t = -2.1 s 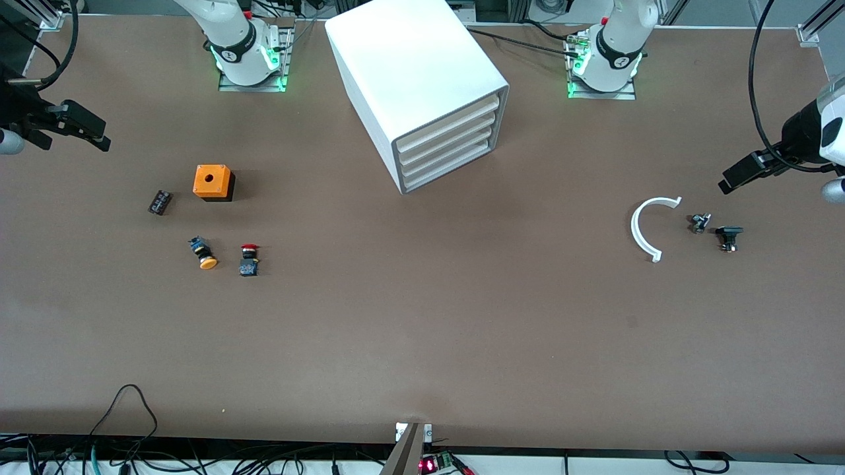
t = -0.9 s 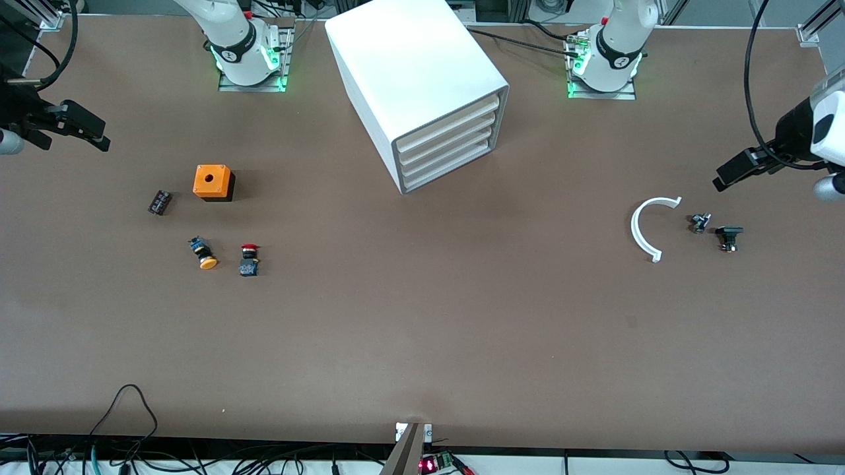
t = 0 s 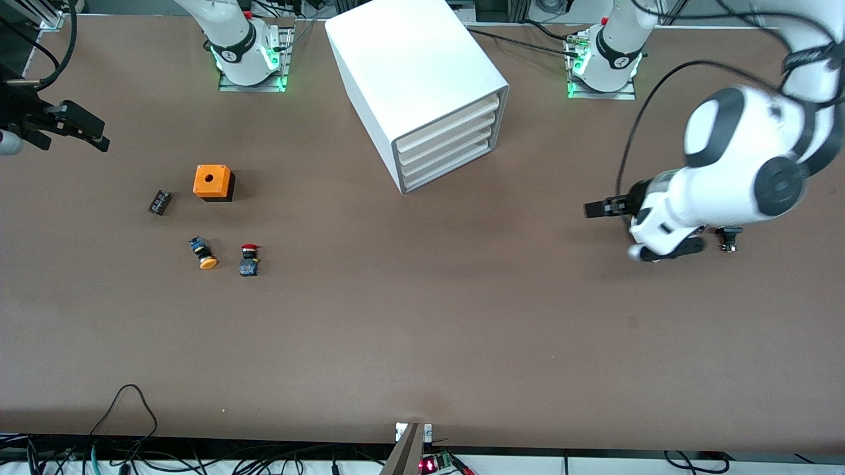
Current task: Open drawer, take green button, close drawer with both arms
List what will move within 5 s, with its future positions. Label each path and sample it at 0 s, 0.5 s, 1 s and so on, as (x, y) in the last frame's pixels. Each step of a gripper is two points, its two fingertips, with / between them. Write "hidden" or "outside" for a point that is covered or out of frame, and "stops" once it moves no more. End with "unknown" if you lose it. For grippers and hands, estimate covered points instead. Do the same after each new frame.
white drawer: (424, 131) (424, 131) (424, 131) (424, 131) (424, 131) (437, 148) (454, 170) (461, 179) stops
robot's left gripper: (584, 210)/(623, 204) (524, 205)/(555, 209) (485, 170)/(501, 183) (466, 144)/(480, 158) (456, 140)/(465, 148) (458, 147)/(461, 150) (493, 200)/(497, 203) (522, 233)/(538, 245) (610, 247)/(629, 262) (719, 205)/(756, 223) (752, 189)/(805, 191)
robot's right gripper: (50, 145)/(104, 147) (52, 145)/(106, 147) (54, 147)/(108, 149) (79, 172)/(130, 173) (112, 188)/(159, 187) (142, 208)/(187, 205) (162, 211)/(206, 205) (224, 219)/(268, 207) (339, 218)/(373, 193) (435, 193)/(457, 157) (466, 200)/(474, 164)

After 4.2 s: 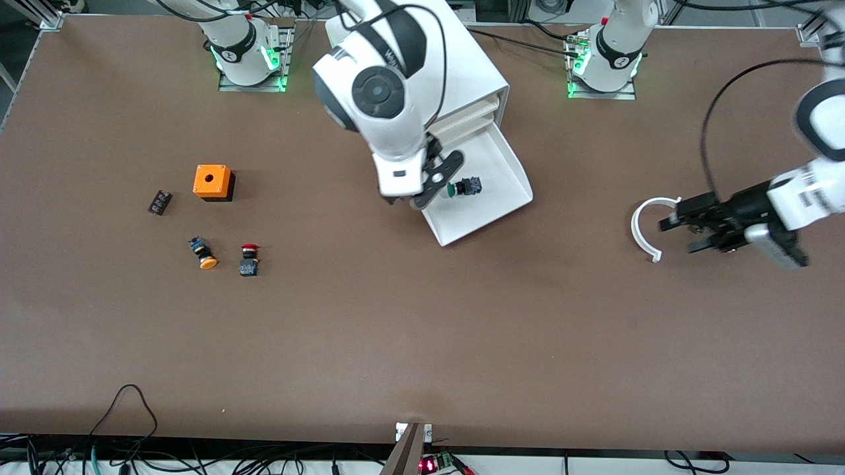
green push button: (465, 187) (465, 187) (465, 187) (465, 187) (465, 187) (465, 188) (464, 192) (465, 193) (467, 191) (417, 232) hidden
robot's left gripper: (660, 229)/(687, 249) (748, 191)/(795, 201) (750, 187)/(806, 186) (751, 187)/(806, 186) (751, 187)/(806, 185) (751, 187)/(806, 185) (751, 187)/(806, 185) (740, 188)/(795, 187) (701, 213)/(752, 212) (610, 252)/(649, 248) (514, 248)/(547, 238)
robot's right gripper: (400, 198)/(428, 167) (457, 200)/(472, 163) (463, 204)/(469, 167) (463, 208)/(467, 174) (463, 208)/(465, 174) (464, 205)/(465, 178) (462, 203)/(462, 187) (465, 201)/(464, 187) (470, 202)/(470, 187) (414, 241)/(421, 225) (355, 267)/(370, 255)

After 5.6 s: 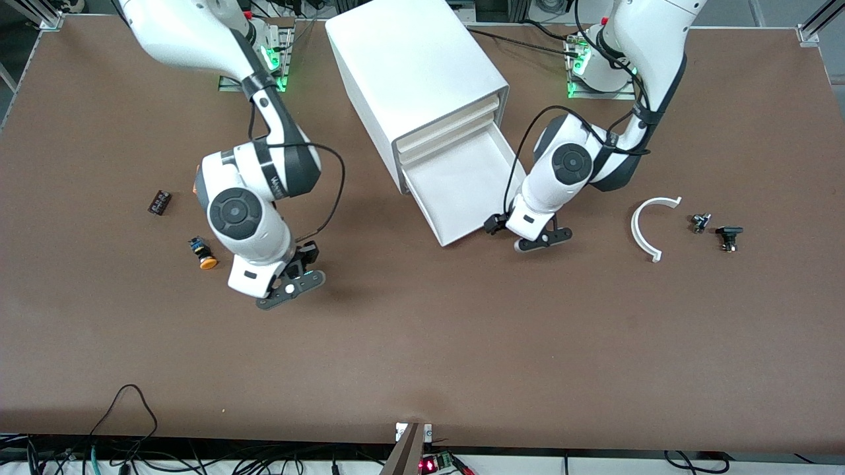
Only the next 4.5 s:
white drawer: (461, 179) (444, 154) (437, 145) (431, 138) (424, 131) stops
robot's left gripper: (492, 232)/(524, 223) (470, 206)/(502, 201) (452, 176)/(484, 175) (450, 171)/(483, 171) (509, 228)/(545, 223) (619, 223)/(664, 224) (726, 181)/(778, 187) (743, 156)/(798, 162) stops
robot's right gripper: (284, 276)/(301, 269) (283, 268)/(298, 264) (290, 253)/(308, 251) (270, 242)/(309, 242) (213, 229)/(259, 233) (95, 217)/(145, 226) (54, 175)/(107, 182) (58, 162)/(110, 167) (55, 165)/(108, 166) (61, 173)/(113, 175)

